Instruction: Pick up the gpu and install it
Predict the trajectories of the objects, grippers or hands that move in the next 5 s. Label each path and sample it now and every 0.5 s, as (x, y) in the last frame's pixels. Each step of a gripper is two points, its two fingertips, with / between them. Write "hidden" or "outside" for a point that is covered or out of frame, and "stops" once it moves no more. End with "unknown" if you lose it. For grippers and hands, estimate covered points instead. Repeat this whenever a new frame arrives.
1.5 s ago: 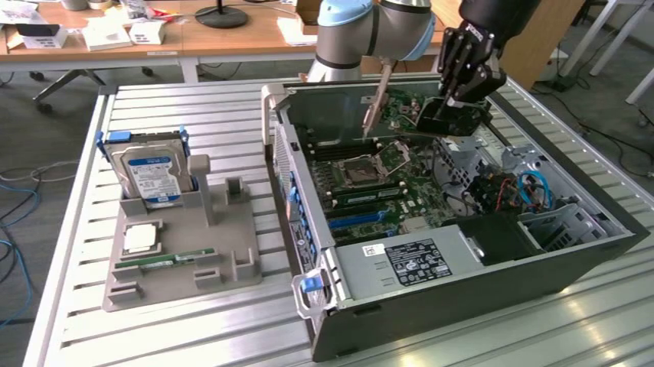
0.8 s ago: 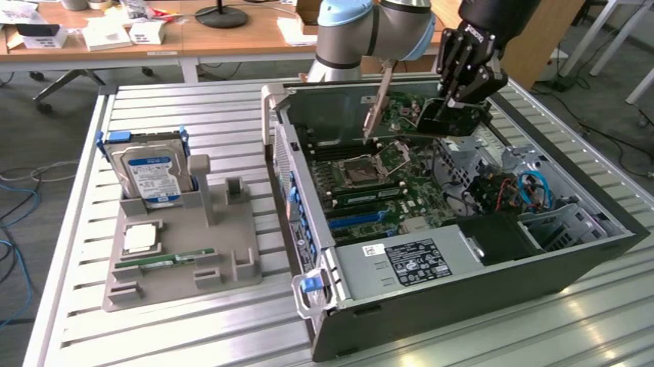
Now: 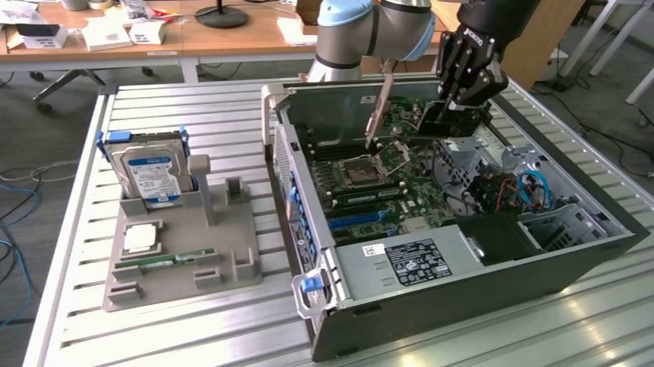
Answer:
graphics card: (426, 117) (427, 119) (428, 121) (427, 122) (425, 123) (422, 124) (418, 128) (415, 134) (413, 138) (410, 141) (409, 145)
gripper: (439, 113)/(444, 120) (441, 115)/(445, 122) (442, 116)/(447, 123) (441, 117)/(446, 124) (439, 117)/(444, 124) (436, 119)/(440, 126) (432, 123)/(437, 130) (429, 128)/(433, 135) (426, 132)/(430, 140) (424, 136)/(428, 144) (423, 139)/(426, 147)

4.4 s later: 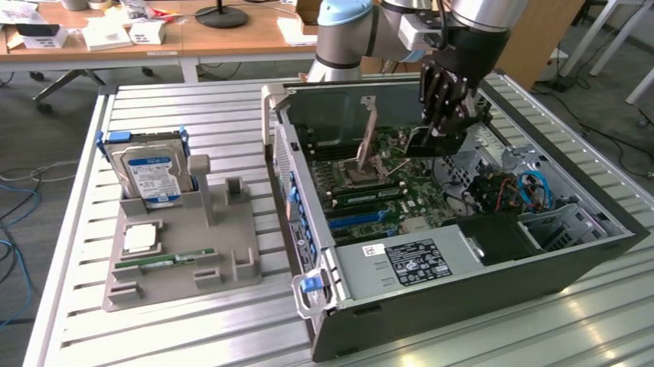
graphics card: (411, 141) (409, 144) (408, 147) (407, 149) (407, 150) (407, 150) (407, 151) (409, 152) stops
gripper: (424, 136)/(429, 143) (423, 139)/(427, 146) (421, 142)/(425, 149) (420, 144)/(424, 152) (420, 145)/(424, 152) (420, 145)/(424, 152) (420, 145)/(424, 152) (421, 147)/(425, 154) stops

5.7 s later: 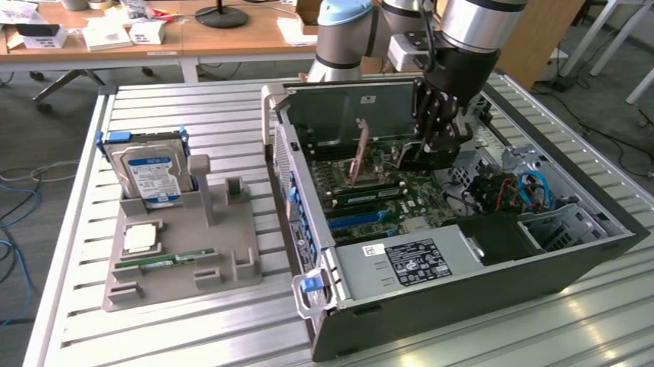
graphics card: (404, 157) (404, 159) (402, 161) (401, 163) (401, 164) (401, 165) (400, 167) (399, 169) (398, 171) (396, 173) (394, 175)
gripper: (418, 151)/(422, 158) (417, 152)/(421, 160) (418, 154)/(422, 162) (416, 157)/(420, 165) (416, 158)/(420, 165) (415, 158)/(419, 166) (415, 159)/(419, 167) (414, 161)/(418, 169) (413, 163)/(417, 171) (411, 166)/(416, 174) (409, 168)/(414, 175)

